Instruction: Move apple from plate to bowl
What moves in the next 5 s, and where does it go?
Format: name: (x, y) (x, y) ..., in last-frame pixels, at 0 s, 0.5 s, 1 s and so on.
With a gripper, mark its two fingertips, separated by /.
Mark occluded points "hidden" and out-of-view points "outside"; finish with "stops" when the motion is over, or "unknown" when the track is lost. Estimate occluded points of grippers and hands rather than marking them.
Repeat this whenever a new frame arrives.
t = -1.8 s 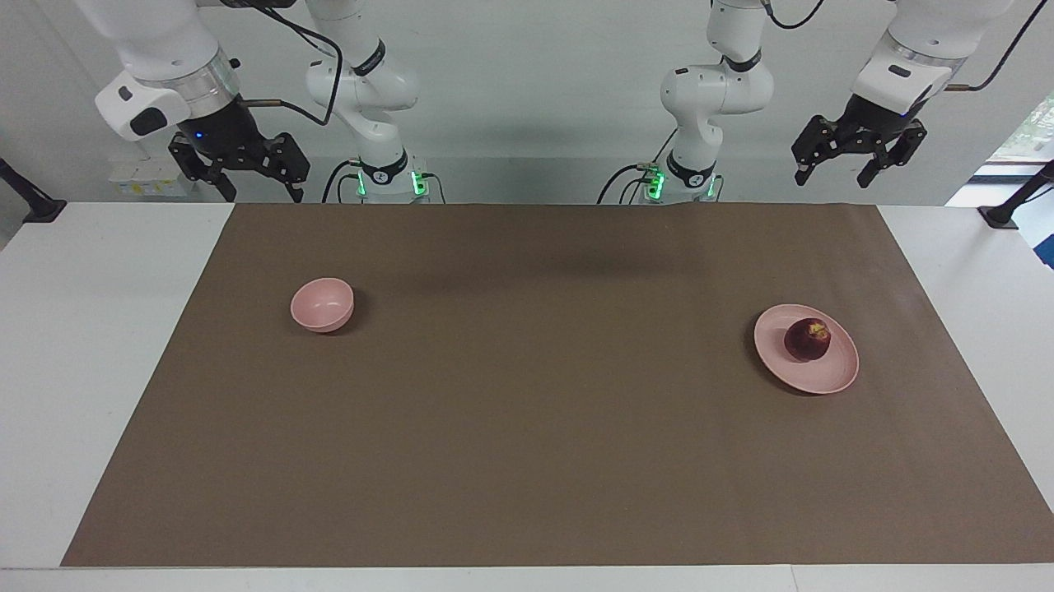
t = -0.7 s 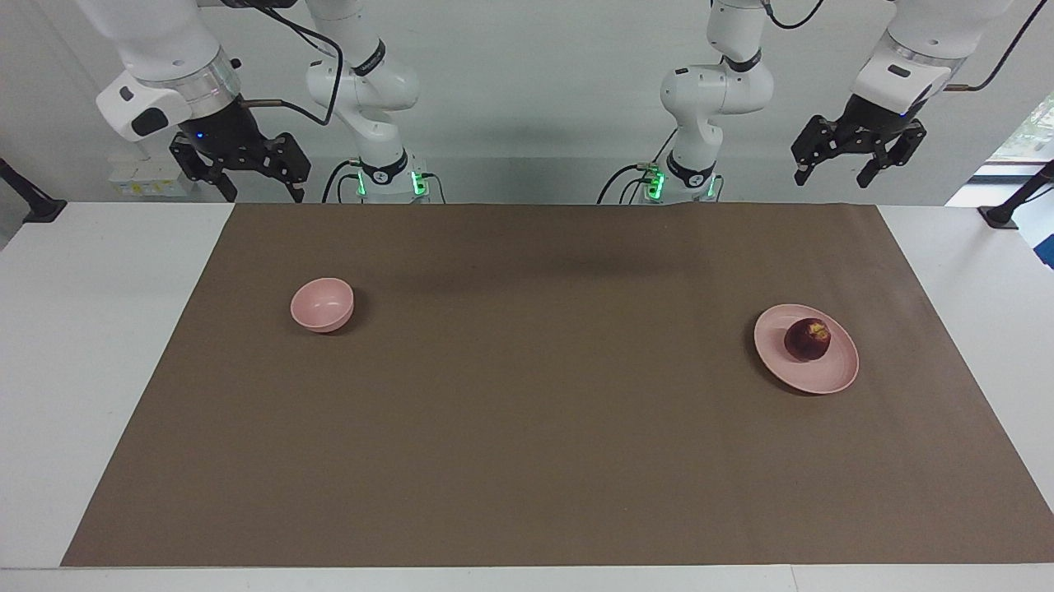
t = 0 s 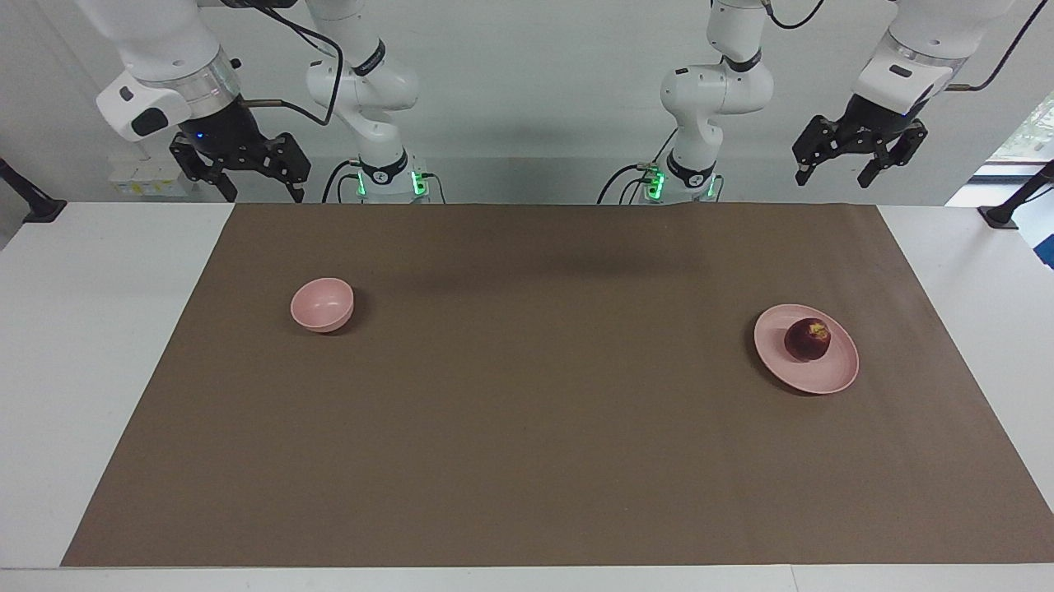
robot's left gripper: (803, 181)/(861, 183) (810, 182)/(868, 183) (833, 234)/(887, 232) (862, 295)/(912, 291) (821, 334)/(867, 330) (795, 339)/(837, 336) (790, 341)/(831, 338) (792, 345)/(830, 342) (792, 346)/(823, 344) (798, 348)/(829, 346) (791, 327)/(818, 329)
robot's right gripper: (236, 197)/(298, 198) (236, 197)/(298, 198) (236, 197)/(298, 198) (236, 197)/(298, 198) (236, 197)/(299, 198) (236, 197)/(299, 198) (236, 197)/(299, 198) (233, 195)/(295, 197) (225, 198)/(287, 199) (245, 222)/(309, 218) (267, 243)/(327, 234)

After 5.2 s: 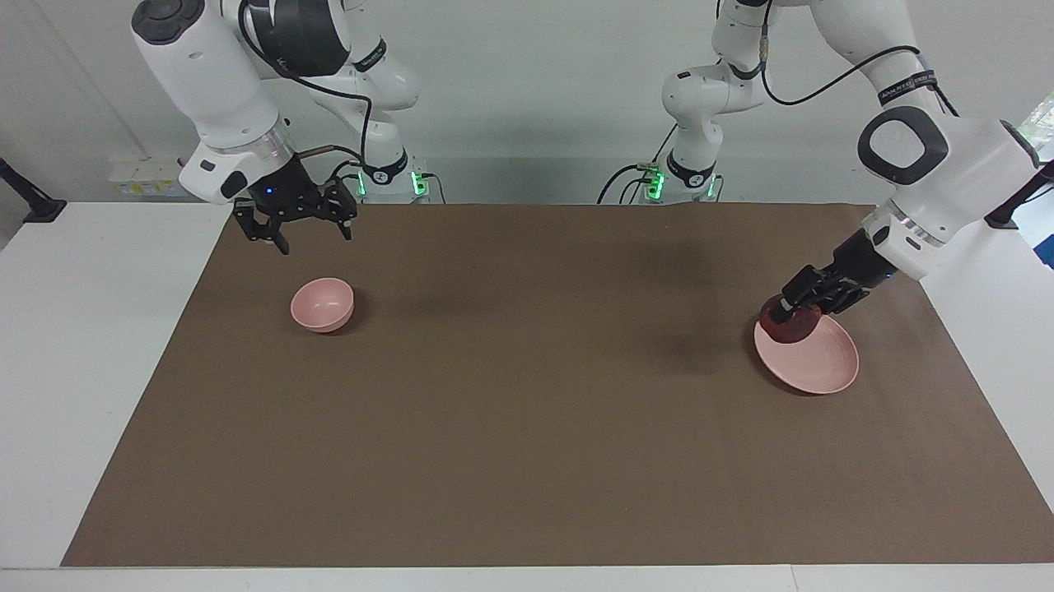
dark red apple: (790, 319) (770, 287) (724, 254) (648, 227) (595, 215) (575, 206) (564, 203) (559, 199) (557, 200) (552, 203) (520, 209)
robot's left gripper: (777, 320)/(800, 324) (763, 283)/(776, 297) (720, 244)/(727, 267) (634, 213)/(646, 240) (579, 201)/(595, 230) (561, 192)/(578, 221) (550, 189)/(568, 219) (541, 186)/(559, 216) (541, 187)/(559, 217) (544, 174)/(570, 216) (561, 182)/(590, 220)
robot's right gripper: (289, 249)/(346, 236) (350, 246)/(398, 232) (409, 232)/(451, 228) (454, 217)/(490, 226) (491, 208)/(517, 233) (509, 210)/(529, 239) (527, 202)/(550, 230) (538, 193)/(560, 224) (545, 196)/(563, 220) (543, 198)/(561, 223) (510, 207)/(537, 222)

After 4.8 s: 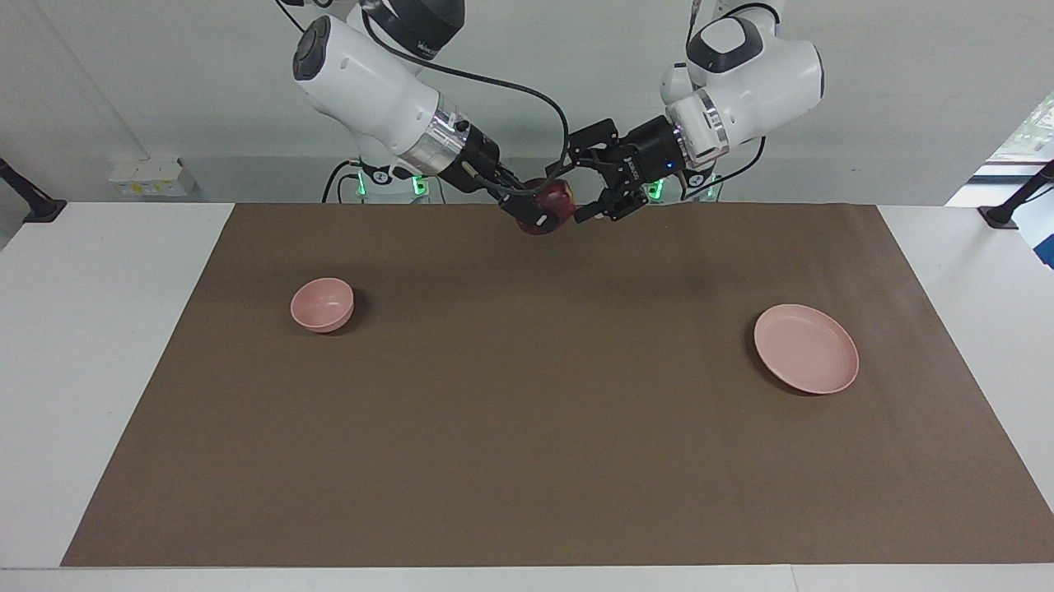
dark red apple: (545, 206) (481, 215) (421, 230) (363, 243) (331, 258) (324, 287) (323, 298) (325, 304) stops
robot's left gripper: (549, 176)/(575, 216) (601, 193)/(639, 220) (682, 226)/(728, 235) (766, 237)/(816, 235) (799, 217)/(856, 215) (814, 224)/(871, 222) stops
robot's right gripper: (533, 202)/(552, 225) (468, 220)/(503, 225) (389, 245)/(431, 244) (342, 247)/(388, 250) (301, 256)/(344, 261) (306, 288)/(344, 294) (303, 303)/(338, 308) (311, 305)/(345, 310) (297, 296)/(341, 300) (264, 283)/(315, 284) (229, 246)/(288, 247)

